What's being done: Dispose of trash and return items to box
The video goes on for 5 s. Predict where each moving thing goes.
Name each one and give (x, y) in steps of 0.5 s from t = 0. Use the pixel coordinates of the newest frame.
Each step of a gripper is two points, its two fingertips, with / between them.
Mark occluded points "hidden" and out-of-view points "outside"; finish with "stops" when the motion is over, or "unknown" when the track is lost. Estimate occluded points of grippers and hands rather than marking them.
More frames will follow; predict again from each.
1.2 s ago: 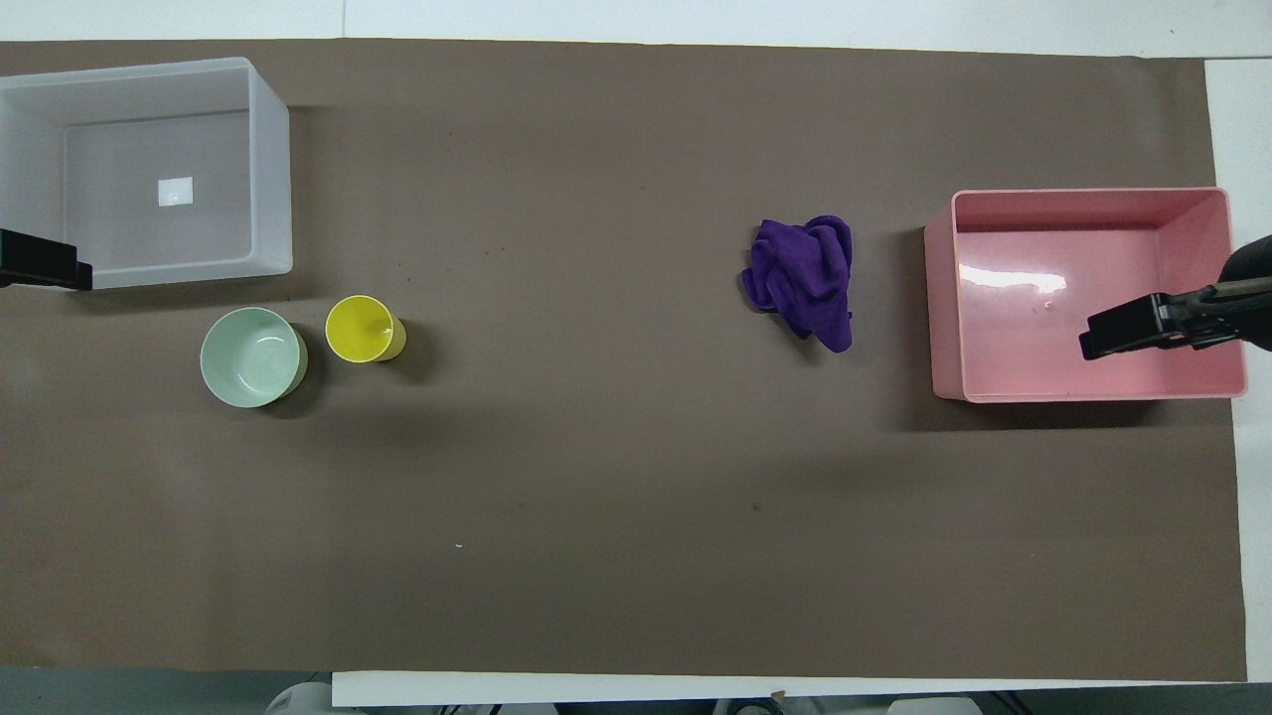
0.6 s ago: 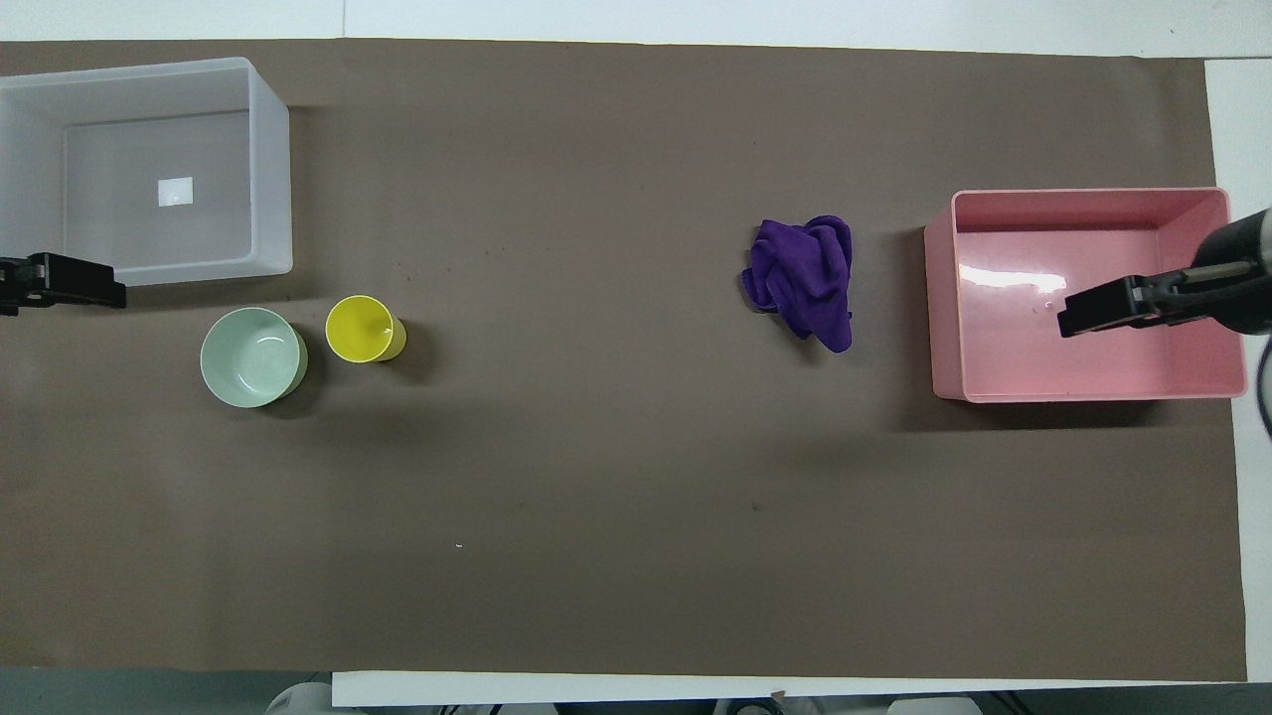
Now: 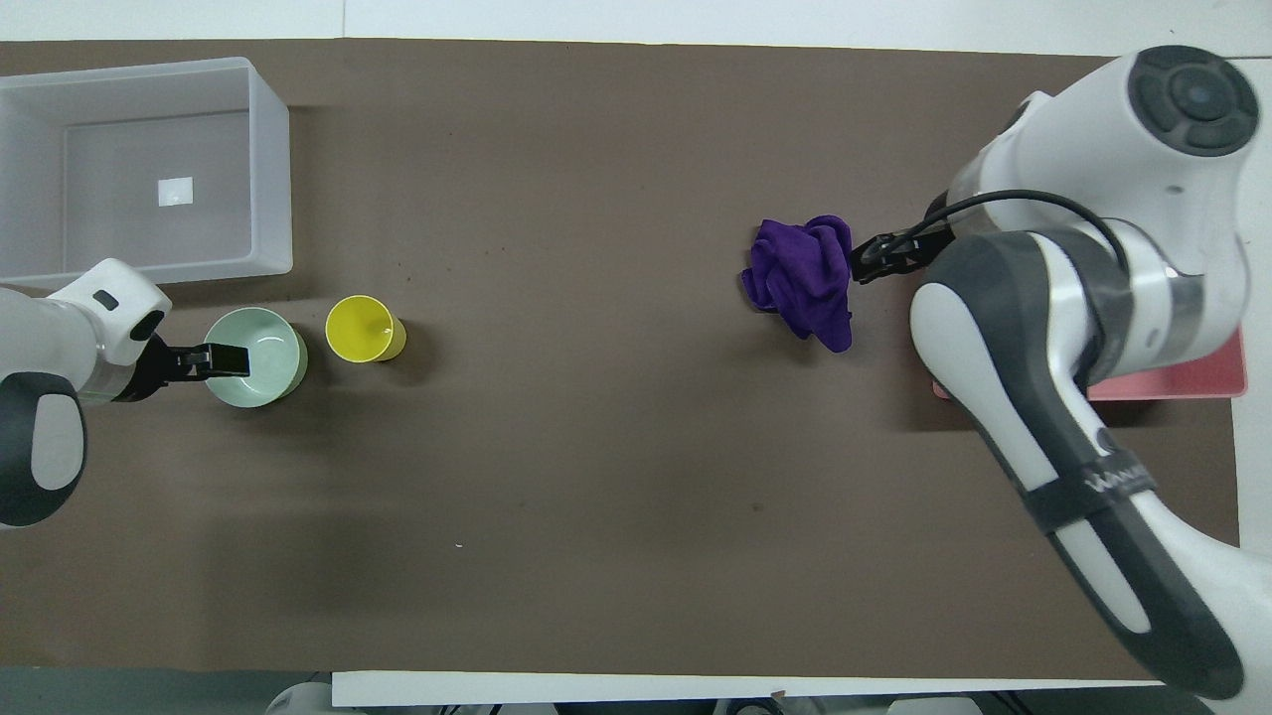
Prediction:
mint green bowl: (252, 357) (266, 355) (237, 335) (140, 241) (159, 172) (179, 180) stops
yellow cup: (364, 330) (364, 330) (364, 330) (364, 330) (364, 330) (364, 330) (364, 330) (364, 330) (364, 332) (352, 294) (190, 195)
purple cloth: (801, 280) (801, 280) (797, 276) (809, 274) (905, 284) (1074, 305) (1098, 321) (1060, 327) (1032, 328) stops
robot's left gripper: (238, 365)/(162, 375) (247, 362)/(220, 366) (187, 345)/(183, 346) (89, 256)/(85, 257) (117, 165)/(114, 166) (160, 203)/(140, 209) (96, 154)/(13, 178) (307, 312)/(229, 333) (350, 343)/(297, 362) (332, 319)/(330, 320) (181, 197)/(178, 198)
robot's right gripper: (942, 259)/(863, 273) (859, 257)/(792, 272) (817, 269)/(785, 277) (823, 267)/(812, 269) (909, 265)/(897, 267) (1097, 281)/(1084, 282) (1126, 304)/(1116, 305) (1067, 311)/(1057, 311) (1088, 299)/(1030, 304) (1054, 279)/(975, 289) (1077, 289)/(990, 300)

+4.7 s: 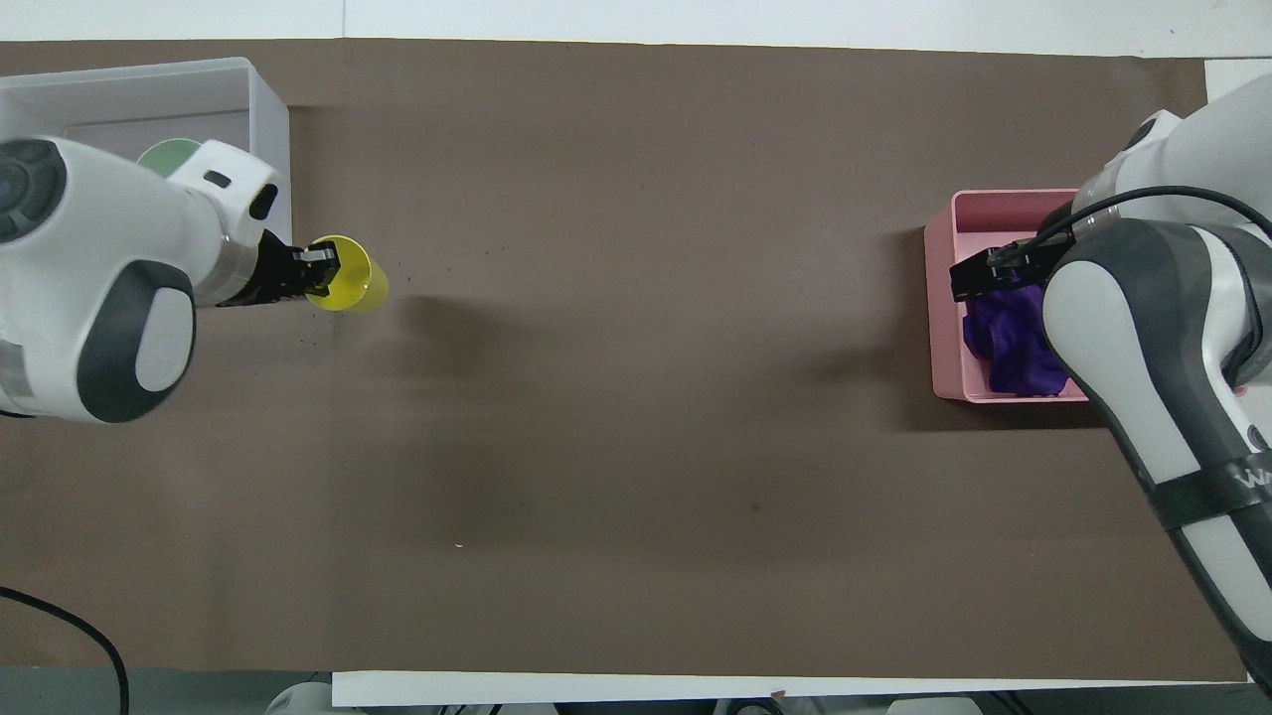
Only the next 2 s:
yellow cup: (346, 274) (124, 161) (150, 179) (169, 193) (163, 195)
robot's left gripper: (316, 285)/(314, 286) (88, 179)/(86, 180) (137, 192)/(135, 193) (128, 154)/(82, 169) (38, 225)/outside
robot's right gripper: (1039, 282)/(958, 292) (1113, 299)/(1020, 311) (1162, 327)/(1061, 341) (1176, 335)/(1072, 352) (1176, 336)/(1075, 350)

